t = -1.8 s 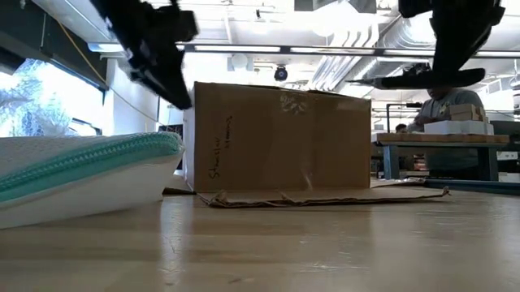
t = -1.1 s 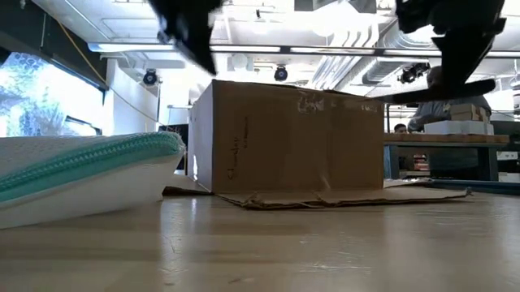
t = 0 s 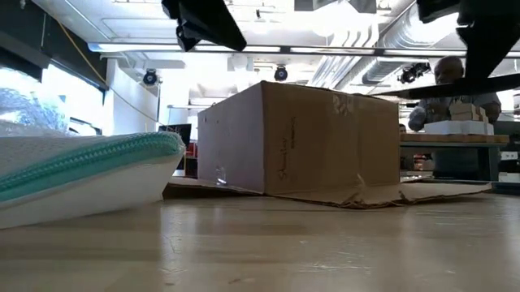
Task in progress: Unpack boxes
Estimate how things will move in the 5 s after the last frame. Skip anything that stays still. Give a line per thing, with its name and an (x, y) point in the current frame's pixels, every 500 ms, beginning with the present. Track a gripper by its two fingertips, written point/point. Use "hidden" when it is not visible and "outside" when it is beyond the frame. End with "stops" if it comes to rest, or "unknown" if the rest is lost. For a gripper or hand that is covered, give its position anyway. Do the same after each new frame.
black utility knife: (455, 88) (467, 82) (487, 74) (435, 85) (432, 87) (429, 88) (427, 88) (425, 87) (417, 88) (410, 89) (409, 90)
robot's left gripper: (245, 48)/(245, 48) (243, 51)/(243, 51) (246, 48)/(246, 48) (275, 40)/(275, 40) (260, 110)/(260, 110) (264, 107)/(264, 107) (267, 105)/(267, 105) (292, 66)/(292, 66) (234, 93)/(234, 93) (260, 91)/(260, 91) (268, 47)/(268, 47)
robot's right gripper: (465, 104)/(466, 102) (490, 98)/(491, 97) (489, 89)/(490, 88) (448, 99)/(450, 97) (429, 107)/(432, 105) (442, 100)/(445, 99) (445, 100)/(448, 98) (435, 99)/(438, 98) (425, 101)/(428, 100) (409, 101)/(410, 101) (420, 103)/(420, 102)

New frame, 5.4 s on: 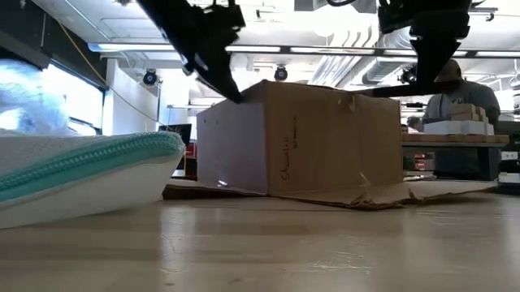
brown cardboard box: (301, 141) (317, 144) (327, 145) (327, 145) (327, 145) (327, 145) (325, 145) (318, 145) (336, 144) stops
black utility knife: (410, 90) (412, 67) (406, 44) (409, 35) (439, 47) (453, 84) (439, 101) (419, 100) (429, 178) (440, 186) (440, 186)
clear bubble wrap: (29, 110) (34, 120) (37, 127) (37, 128) (37, 128) (37, 128) (37, 128) (36, 128) (49, 136) stops
robot's left gripper: (241, 98)/(241, 98) (281, 116)/(281, 116) (272, 58)/(272, 58) (286, 9)/(286, 9) (293, 31)/(293, 31) (271, 70)/(271, 70) (264, 83)/(264, 83) (278, 121)/(278, 121) (287, 123)/(287, 123) (291, 119)/(291, 119) (292, 116)/(292, 116)
robot's right gripper: (416, 103)/(417, 102) (409, 116)/(405, 115) (439, 64)/(439, 64) (372, 26)/(370, 33) (450, 56)/(454, 59) (474, 105)/(479, 104) (459, 115)/(461, 112) (435, 111)/(435, 109) (420, 110)/(419, 109) (456, 86)/(456, 88) (447, 179)/(478, 187)

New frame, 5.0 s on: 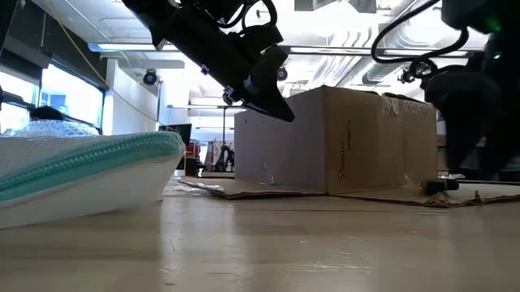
brown cardboard box: (336, 144) (336, 144) (312, 140) (310, 139) (310, 139) (311, 139) (312, 139) (313, 139) (314, 138) (312, 138) (307, 138)
black utility knife: (440, 186) (441, 186) (451, 171) (471, 172) (480, 193) (481, 194) (483, 194) (485, 195) (487, 190) (483, 158) (471, 87)
clear bubble wrap: (49, 136) (49, 136) (39, 114) (37, 114) (37, 114) (39, 113) (41, 113) (43, 112) (44, 109) stops
robot's left gripper: (292, 116)/(292, 116) (292, 115)/(292, 115) (298, 109)/(298, 109) (316, 75)/(316, 75) (316, 76)/(316, 76) (316, 77)/(316, 77) (315, 78)/(315, 78) (315, 78)/(315, 78) (312, 83)/(312, 83) (310, 85)/(310, 85) (280, 87)/(280, 87)
robot's right gripper: (447, 179)/(478, 187) (426, 208)/(454, 204) (468, 190)/(473, 191) (494, 122)/(494, 122) (476, 129)/(472, 141) (477, 219)/(490, 220) (496, 231)/(501, 220) (508, 203)/(498, 189) outside outside (481, 95)/(482, 95)

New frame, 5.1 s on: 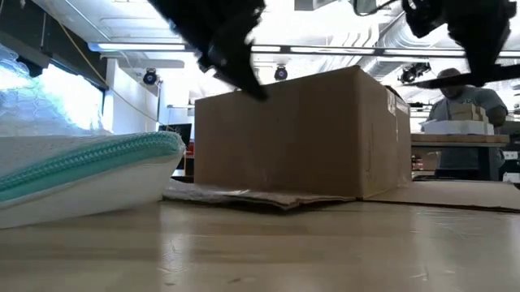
brown cardboard box: (306, 138) (307, 138) (306, 138) (306, 138) (311, 138) (328, 139) (344, 138) stops
black utility knife: (470, 78) (466, 78) (465, 79) (466, 79) (456, 81) (450, 81) (430, 53) (400, 10) hidden hidden hidden
clear bubble wrap: (44, 107) (44, 107) (44, 107) (44, 107) (49, 109) (61, 117) (62, 127) (62, 130) stops
robot's left gripper: (267, 97)/(267, 97) (235, 82)/(235, 82) (251, 91)/(251, 91) (254, 89)/(254, 89) (266, 90)/(266, 90) (274, 103)/(274, 103) (274, 90)/(274, 90) (273, 26)/(273, 26) outside outside outside
robot's right gripper: (478, 94)/(480, 94) (469, 94)/(471, 94) (482, 92)/(483, 93) (473, 94)/(475, 95) (455, 97)/(457, 98) (457, 100)/(455, 102) (460, 76)/(448, 83) (352, 1)/(351, 11) (319, 4)/(325, 10) (303, 12)/(309, 18) (293, 26)/(300, 30)

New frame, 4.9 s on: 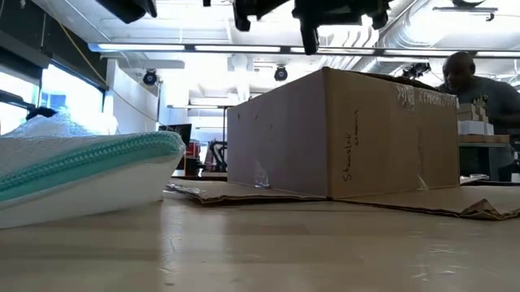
black utility knife: hidden hidden hidden hidden hidden hidden (313, 1) (293, 25) (290, 37) (291, 43) hidden
robot's left gripper: outside outside outside outside outside outside outside (274, 26)/(274, 14) (282, 38)/(283, 32) (254, 18)/(255, 15) outside
robot's right gripper: (293, 25)/(301, 30) (296, 32)/(303, 35) (334, 47)/(339, 54) outside outside outside (312, 3)/(312, 10) (300, 39)/(300, 46) (299, 41)/(299, 48) (343, 32)/(336, 47) outside

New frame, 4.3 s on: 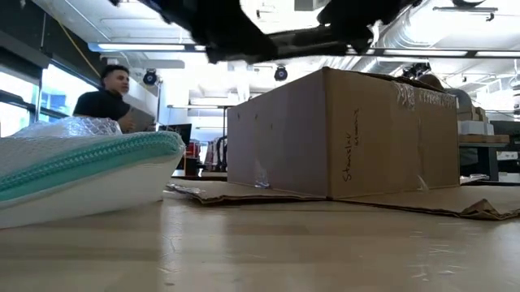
brown cardboard box: (344, 138) (344, 138) (344, 138) (344, 138) (344, 138) (344, 138) (338, 130) (332, 124) stops
black utility knife: (291, 43) hidden hidden hidden hidden (342, 15) (342, 11) (318, 10) (303, 13) stops
clear bubble wrap: (63, 135) (63, 135) (63, 135) (63, 135) (63, 135) (63, 135) (64, 125) (61, 118) (58, 119) stops
robot's left gripper: (275, 52)/(275, 50) outside outside outside (252, 30)/(257, 21) (247, 96)/(247, 96) (229, 127)/(229, 127) (198, 86)/(198, 86) (260, 67)/(254, 59) (257, 98)/(250, 87) (245, 100)/(240, 94)
robot's right gripper: (314, 34)/(311, 51) outside/(316, 10) outside outside outside outside outside outside outside outside/(286, 1) (262, 14)/(265, 17)

